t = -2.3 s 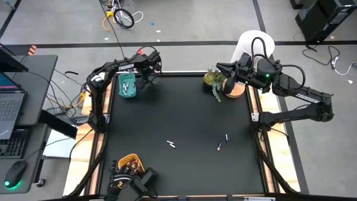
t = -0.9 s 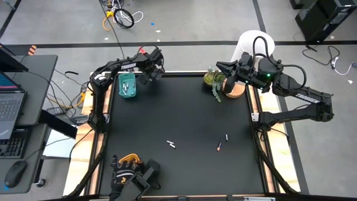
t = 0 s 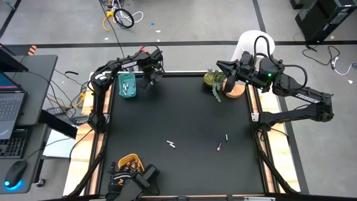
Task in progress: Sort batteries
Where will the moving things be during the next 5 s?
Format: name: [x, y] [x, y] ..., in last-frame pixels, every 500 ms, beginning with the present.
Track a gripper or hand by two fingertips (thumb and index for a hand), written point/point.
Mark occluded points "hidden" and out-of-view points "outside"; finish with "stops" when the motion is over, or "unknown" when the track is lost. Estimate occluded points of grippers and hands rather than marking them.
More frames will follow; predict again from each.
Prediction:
left gripper: [151, 84]/[155, 83] [151, 85]/[155, 83] [151, 85]/[156, 83] [152, 85]/[157, 84] [155, 85]/[160, 85] [159, 83]/[164, 81] [160, 84]/[165, 83] [160, 85]/[165, 83] [161, 84]/[166, 83] [163, 83]/[168, 82] [166, 82]/[171, 82]
gloved hand: [136, 171]/[127, 165] [135, 173]/[127, 167] [135, 175]/[127, 169] [136, 177]/[127, 170] [137, 177]/[129, 170] [143, 173]/[136, 163] [143, 173]/[135, 164] [143, 174]/[135, 167] [144, 175]/[136, 170] stops

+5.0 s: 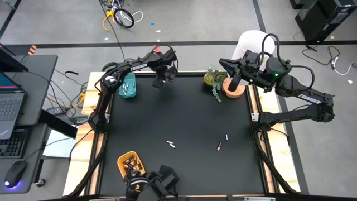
gloved hand: [147, 176]/[137, 171] [147, 177]/[137, 172] [147, 179]/[139, 175] [147, 180]/[139, 176] [146, 183]/[138, 179] outside outside outside outside outside outside

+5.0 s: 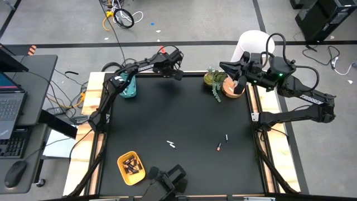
left gripper: [166, 77]/[170, 78] [167, 80]/[170, 81] [167, 82]/[171, 83] [166, 79]/[170, 80] [165, 77]/[169, 77] [165, 78]/[169, 78] [165, 80]/[169, 80] [164, 81]/[168, 81] [165, 79]/[169, 79] [172, 78]/[174, 79] [183, 80]/[185, 82]

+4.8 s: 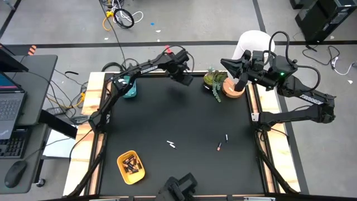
left gripper: [176, 79]/[178, 80] [193, 83]/[195, 84] [205, 87]/[207, 87] [208, 89]/[211, 88] [209, 89]/[212, 88] [201, 89]/[203, 86] [178, 91]/[179, 87] [159, 95]/[159, 91] [155, 98]/[155, 95] stops
right gripper: [220, 61]/[221, 59] [220, 65]/[221, 62] [221, 68]/[222, 65] [222, 72]/[223, 69] [222, 76]/[222, 73] [220, 82]/[221, 80] [212, 94]/[212, 91] [202, 101]/[204, 97] [201, 100]/[202, 95] [203, 98]/[204, 94] [203, 95]/[204, 91]

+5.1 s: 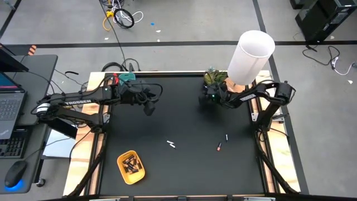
right gripper: [203, 95]/[204, 90] [202, 93]/[204, 88] [204, 91]/[205, 87] [203, 94]/[205, 89] [198, 92]/[199, 88] [196, 84]/[198, 80] [196, 86]/[198, 82] [197, 88]/[199, 84] stops

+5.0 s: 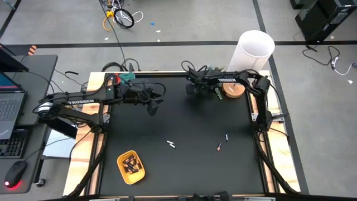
silver battery: hidden hidden [181, 87] [179, 86] hidden hidden hidden hidden hidden [128, 91] [128, 91]
left gripper: [160, 98]/[161, 94] [163, 92]/[164, 89] [167, 87]/[167, 84] [173, 82]/[173, 79] [180, 83]/[179, 79] [180, 81]/[179, 78] [160, 79]/[159, 77] [136, 79]/[135, 77] [129, 85]/[130, 83] [126, 88]/[131, 87] [139, 85]/[141, 80]
right gripper: [197, 89]/[199, 87] [191, 89]/[192, 87] [184, 89]/[185, 87] [180, 88]/[181, 86] [178, 84]/[178, 82] [179, 82]/[179, 78] [180, 84]/[181, 79] [182, 86]/[183, 82] [180, 99]/[180, 95] [179, 97]/[180, 92] [201, 107]/[201, 103]

